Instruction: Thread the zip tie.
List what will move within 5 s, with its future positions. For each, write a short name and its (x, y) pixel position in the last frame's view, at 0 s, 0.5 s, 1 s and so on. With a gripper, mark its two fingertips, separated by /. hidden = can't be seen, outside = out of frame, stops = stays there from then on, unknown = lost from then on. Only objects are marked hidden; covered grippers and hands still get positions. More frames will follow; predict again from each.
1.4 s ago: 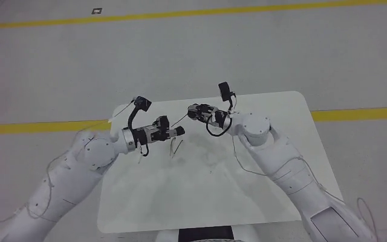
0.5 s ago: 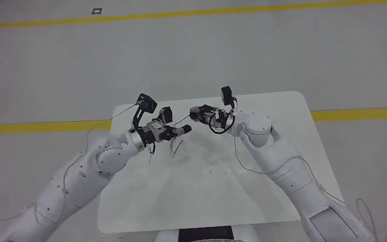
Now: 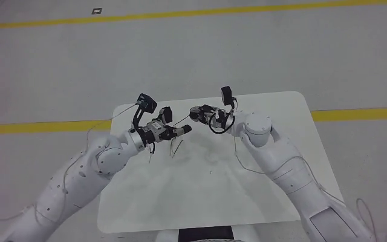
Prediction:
robot's left gripper: (170, 111)/(191, 129) (170, 111)/(191, 131) (171, 109)/(192, 129) (171, 108)/(192, 129) (170, 108)/(192, 129) (171, 109)/(192, 129) (178, 112)/(192, 125) (181, 114)/(191, 124) (182, 115)/(190, 123) (186, 119)/(187, 119) (185, 118)/(186, 119)

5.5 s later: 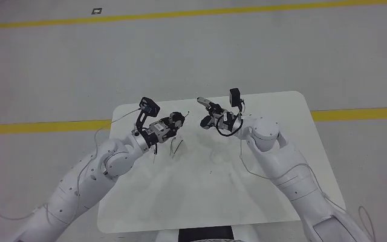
black zip tie: (179, 120) (174, 119) (158, 121) (154, 126) (151, 131) (156, 133) (159, 135) stops
robot's left gripper: (184, 117)/(184, 117) (179, 117)/(179, 117) (164, 119)/(164, 119) (161, 125)/(161, 125) (157, 130)/(156, 129) (160, 130)/(160, 130) (164, 133)/(164, 133) stops
robot's right gripper: (199, 97)/(202, 122) (199, 97)/(202, 122) (199, 97)/(202, 122) (199, 97)/(202, 122) (182, 112)/(190, 130) (172, 113)/(182, 129) (176, 115)/(178, 136) (180, 114)/(176, 138) (172, 123)/(171, 132) (171, 129)/(171, 130) (171, 129)/(171, 130)

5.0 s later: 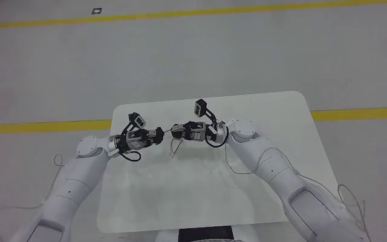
robot's left gripper: (164, 133)/(164, 133) (166, 142)/(155, 124) (168, 145)/(155, 124) (170, 145)/(158, 124) (170, 146)/(159, 126) (171, 140)/(166, 131) (171, 139)/(168, 132) (171, 138)/(169, 134) stops

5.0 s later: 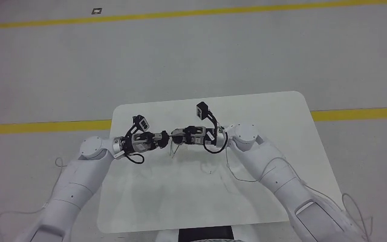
black zip tie: (164, 137) (155, 138) (149, 136) (149, 137) (149, 137) (141, 132) (132, 129) stops
robot's left gripper: (169, 137)/(169, 136) (165, 135)/(165, 135) (161, 132)/(161, 132) (159, 134)/(159, 134) (159, 133)/(159, 132) (155, 128)/(155, 128) (140, 124)/(140, 124) stops
robot's right gripper: (171, 133)/(172, 135) (181, 119)/(182, 139) (182, 119)/(183, 139) (182, 119)/(183, 139) (182, 119)/(183, 139) (178, 120)/(185, 139) (163, 128)/(184, 141) (161, 130)/(186, 138) (152, 132)/(182, 133) (153, 138)/(183, 134) (153, 142)/(183, 134)

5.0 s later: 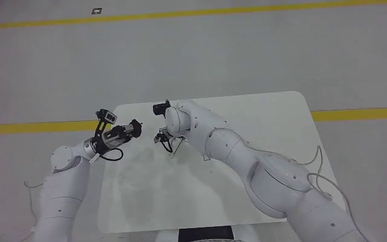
robot's right gripper: (153, 142)/(183, 134) (152, 146)/(182, 137) (153, 149)/(183, 139) (160, 148)/(180, 141) (166, 148)/(176, 145) (170, 151)/(174, 150) (170, 154)/(176, 152) (172, 157)/(177, 155) stops

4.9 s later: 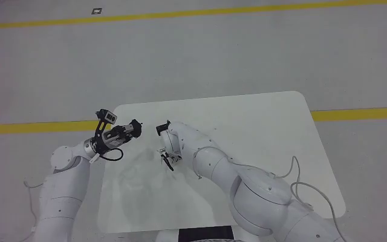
curved black zip tie: hidden hidden hidden (171, 150) (168, 149) (166, 147) (165, 145) (165, 141) (167, 138) (167, 134) (160, 125)
robot's right gripper: (172, 157)/(179, 154) (176, 154)/(177, 154) (175, 152)/(176, 152) (172, 150)/(173, 149) (168, 148)/(169, 148) (168, 146)/(169, 145) (168, 144)/(168, 144) (165, 138)/(166, 138) (166, 138)/(166, 138) (166, 135)/(167, 135) (159, 128)/(160, 128)

